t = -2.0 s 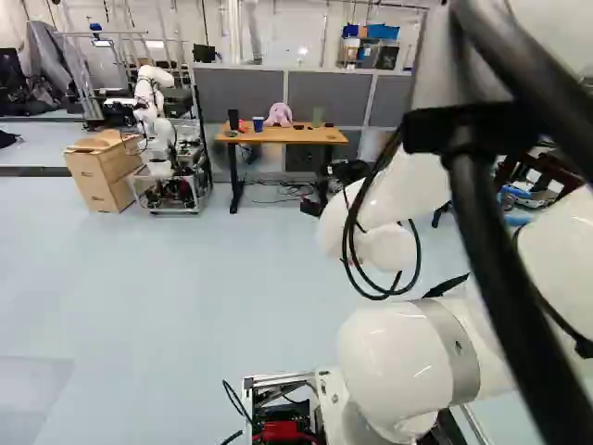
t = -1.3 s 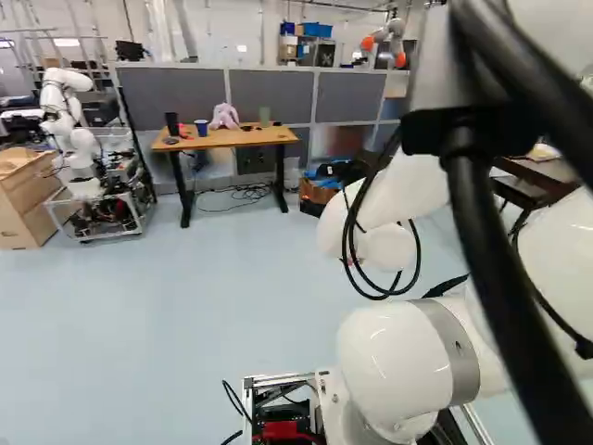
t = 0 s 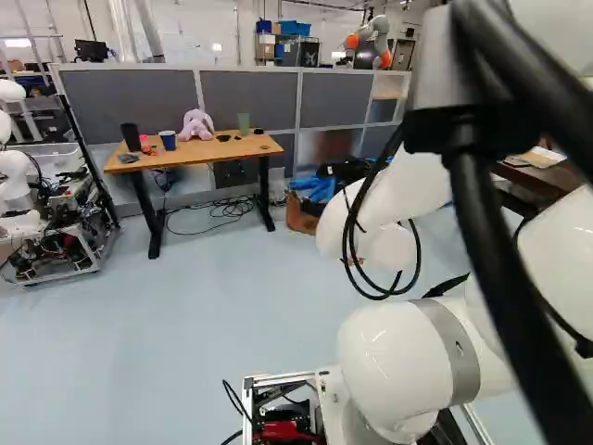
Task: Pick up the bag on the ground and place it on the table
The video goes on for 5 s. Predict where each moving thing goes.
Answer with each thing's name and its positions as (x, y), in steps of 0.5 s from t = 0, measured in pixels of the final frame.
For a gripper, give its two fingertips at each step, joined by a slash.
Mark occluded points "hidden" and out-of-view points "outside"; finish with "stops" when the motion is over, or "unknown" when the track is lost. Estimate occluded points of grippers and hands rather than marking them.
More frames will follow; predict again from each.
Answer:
brown paper bag: (305, 214) (304, 220) (304, 226) (303, 233) (301, 239) (298, 248) (297, 257) (297, 268) (298, 279) (300, 289) (301, 301)

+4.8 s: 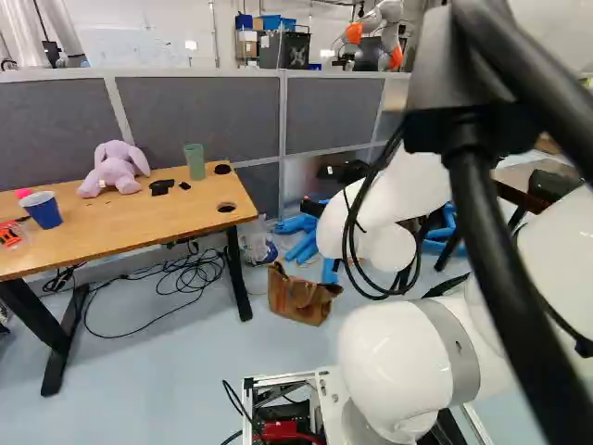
brown paper bag: (300, 296) (302, 308) stops
robot's right gripper: (307, 200)/(347, 198) (307, 200)/(347, 198) (306, 199)/(346, 198) (304, 202)/(342, 201) (302, 209)/(339, 207) (301, 217)/(337, 215) (300, 225)/(335, 223) (298, 240)/(332, 237) (297, 244)/(330, 242) (296, 250)/(328, 247) (296, 257)/(327, 254)

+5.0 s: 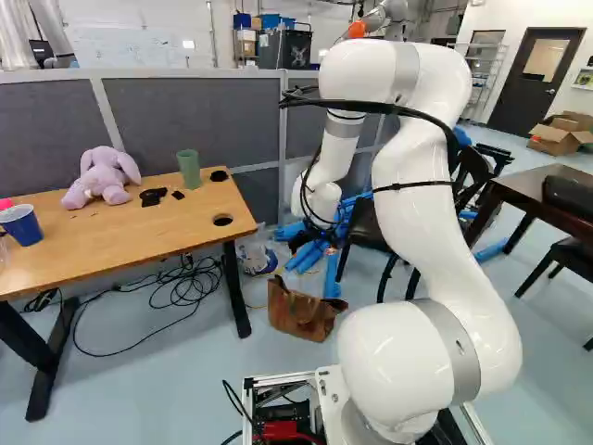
robot's right gripper: (296, 257)/(327, 254) (295, 263)/(326, 260) (295, 272)/(324, 263) (297, 281)/(321, 266) (299, 289)/(317, 269) (301, 296)/(314, 273) (300, 301)/(313, 279) (299, 306)/(313, 284) (299, 311)/(312, 289) (299, 315)/(311, 293) (299, 315)/(310, 296)

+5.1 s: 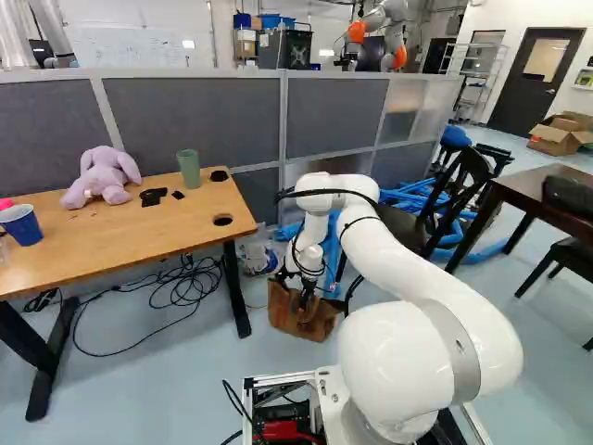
brown paper bag: (303, 311) (302, 312) (301, 311) (302, 306) (303, 300) (303, 296) (304, 291) (305, 285) (305, 279) (306, 273) (307, 268)
robot's right gripper: (301, 313)/(309, 298) (305, 307)/(305, 306) (305, 304)/(305, 303) (306, 299)/(306, 298) (306, 294)/(306, 293) (307, 289)/(307, 288) (307, 283)/(308, 283) (308, 278)/(308, 277) (309, 271)/(309, 271) (309, 265)/(309, 265) (310, 261)/(311, 260)

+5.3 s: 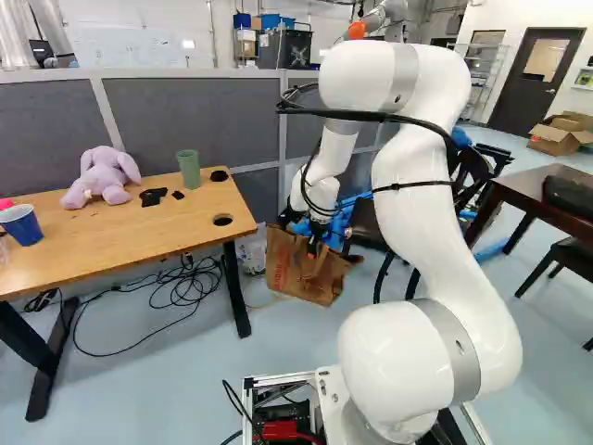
brown paper bag: (308, 265) (309, 261) (310, 255) (312, 249) (314, 243) (315, 237) (318, 230) (321, 222) (324, 214) (326, 207) (329, 198)
robot's right gripper: (311, 259)/(311, 258) (312, 254)/(312, 253) (313, 249)/(314, 248) (314, 243)/(315, 243) (316, 237)/(316, 237) (318, 231)/(318, 231) (320, 224)/(321, 224) (323, 217)/(323, 217) (325, 210)/(326, 209) (328, 202)/(328, 201) (331, 193)/(331, 193)

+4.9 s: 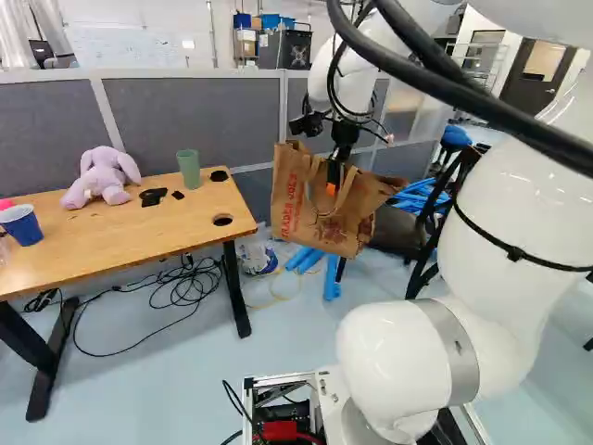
brown paper bag: (329, 199) (330, 190) (331, 187) stops
robot's right gripper: (330, 194)/(331, 194) (332, 185)/(332, 184) (332, 179)/(333, 179) stops

